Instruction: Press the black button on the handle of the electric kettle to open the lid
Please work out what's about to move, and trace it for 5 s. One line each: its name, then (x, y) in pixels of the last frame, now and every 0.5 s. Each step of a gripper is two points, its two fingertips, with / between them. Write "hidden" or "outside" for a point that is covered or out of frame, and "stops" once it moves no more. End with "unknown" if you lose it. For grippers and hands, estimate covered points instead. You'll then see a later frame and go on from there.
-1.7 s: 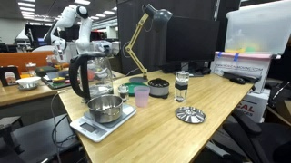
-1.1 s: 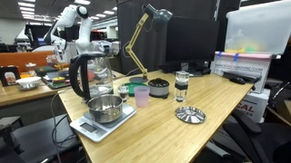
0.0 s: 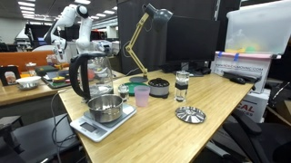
gripper: outside outside outside (77, 19)/(54, 17) (79, 25)/(57, 23) (79, 25)/(57, 24) (82, 39)/(61, 37) (85, 49)/(65, 48) (83, 54)/(64, 53) (82, 57)/(74, 57) (80, 57)/(79, 57)

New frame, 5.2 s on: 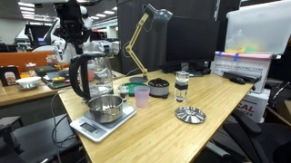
round black and silver kettle lid: (94, 55) (94, 55) (94, 55) (94, 55) (95, 55) (92, 49) (90, 42) (89, 41) (87, 40) stops
gripper: (80, 55)/(80, 55) (73, 51)/(73, 51) (66, 54)/(66, 54) (66, 57)/(66, 57) (72, 60)/(71, 60) (72, 60)/(71, 60) (72, 61)/(71, 61) (73, 59)/(72, 59) (78, 49)/(78, 49) (75, 39)/(75, 39) (66, 24)/(55, 23)

